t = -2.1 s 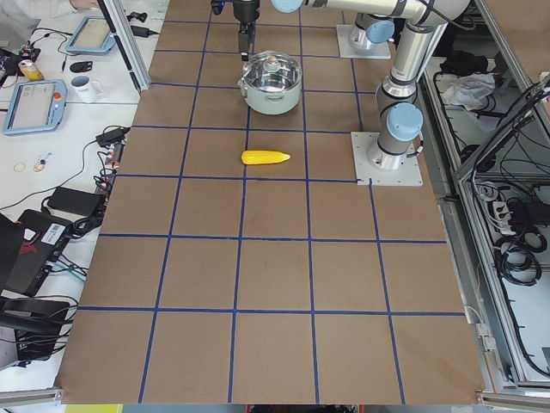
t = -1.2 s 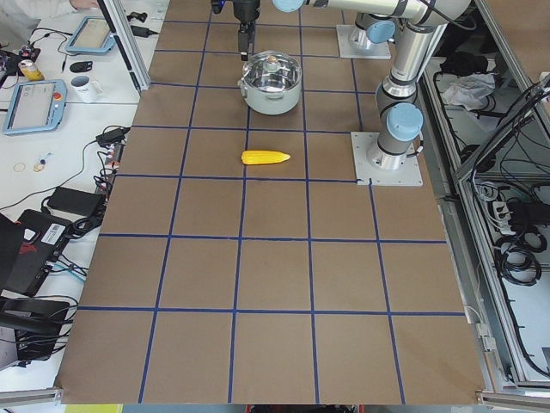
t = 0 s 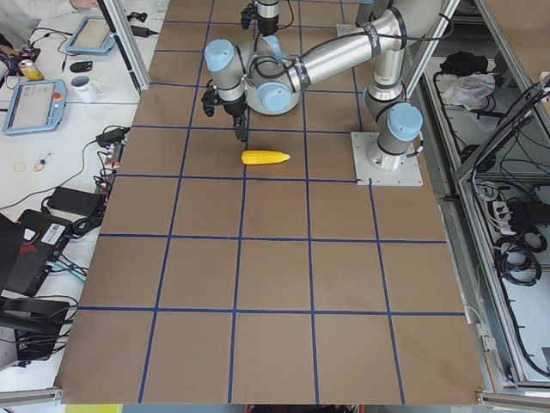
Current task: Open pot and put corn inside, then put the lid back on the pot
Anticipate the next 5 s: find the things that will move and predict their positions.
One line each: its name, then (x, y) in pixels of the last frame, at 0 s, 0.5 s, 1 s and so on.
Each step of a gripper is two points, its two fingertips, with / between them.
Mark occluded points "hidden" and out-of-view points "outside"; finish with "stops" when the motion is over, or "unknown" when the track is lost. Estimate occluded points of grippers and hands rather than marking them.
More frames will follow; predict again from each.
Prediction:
yellow corn cob: (265, 157) (265, 157) (265, 156) (265, 155) (263, 146) (263, 121) (269, 92) (275, 63) (274, 69) (272, 76) (271, 83)
glass pot lid: (272, 71) (272, 70) (268, 63) (265, 56) (263, 42) (262, 27) hidden hidden hidden hidden hidden
robot's left gripper: (248, 148)/(247, 129) (254, 159)/(252, 141) (258, 165)/(256, 147) (254, 165)/(253, 154) (255, 156)/(254, 147) (247, 127)/(246, 120) (251, 85)/(252, 78) (262, 65)/(262, 59) (261, 71)/(261, 64) (262, 75)/(262, 68) (264, 77)/(263, 62)
robot's right gripper: (268, 65)/(270, 51) (269, 67)/(272, 54) (270, 67)/(272, 58) (267, 60)/(268, 53) (260, 37)/(261, 30) (262, 18)/(262, 12) (262, 6)/outside outside (262, 1)/outside stops

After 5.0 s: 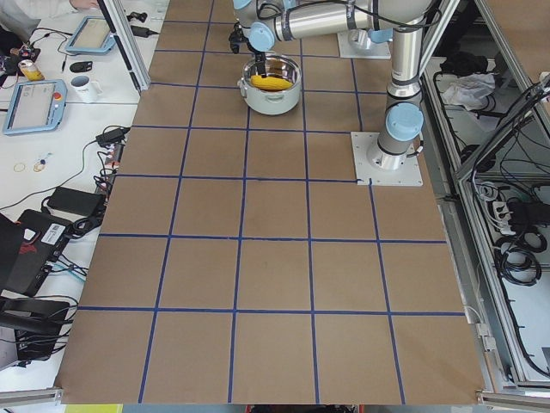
robot's left gripper: (264, 77)/(263, 62) (249, 74)/(251, 59) (229, 81)/(231, 64) (231, 70)/(233, 53) (235, 64)/(236, 47) (236, 64)/(237, 47) (236, 65)/(238, 48) (240, 69)/(241, 52) stops
robot's right gripper: (261, 3)/outside (261, 5)/outside (261, 19)/(263, 12) (267, 43)/(268, 37) (270, 57)/(271, 50) (270, 61)/(272, 54) (269, 63)/(270, 56) stops

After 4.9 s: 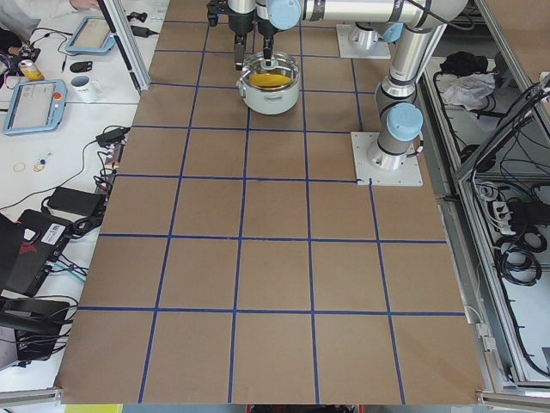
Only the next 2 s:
robot's right gripper: (267, 64)/(269, 57) (267, 65)/(269, 55) (258, 52)/(260, 40) (256, 4)/outside outside

